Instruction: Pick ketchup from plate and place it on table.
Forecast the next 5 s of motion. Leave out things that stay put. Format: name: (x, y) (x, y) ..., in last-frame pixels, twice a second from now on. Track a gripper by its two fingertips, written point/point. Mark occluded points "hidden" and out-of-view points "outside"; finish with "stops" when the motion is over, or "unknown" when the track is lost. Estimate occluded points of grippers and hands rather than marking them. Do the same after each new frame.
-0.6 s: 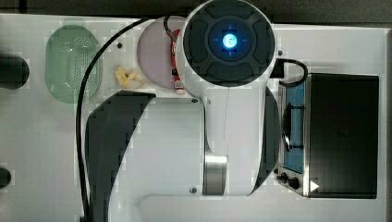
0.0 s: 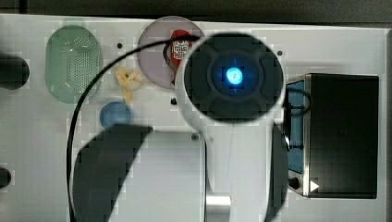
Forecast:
red ketchup bottle: (181, 59) (181, 59) (181, 59) (181, 59) hidden hidden hidden hidden (186, 63) hidden (238, 86)
gripper: (222, 125)/(189, 94) (211, 98)/(183, 79) (210, 94)/(182, 84) (204, 77)/(177, 71) (196, 70)/(172, 66) (195, 64)/(171, 61) (194, 59)/(175, 56) (194, 61)/(177, 59) (205, 61)/(185, 56) (240, 70)/(214, 60) (239, 117)/(217, 108)

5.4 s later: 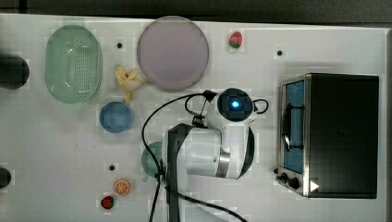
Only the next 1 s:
gripper: (223, 135)/(204, 129) (221, 136)/(198, 128) (223, 127)/(198, 117)

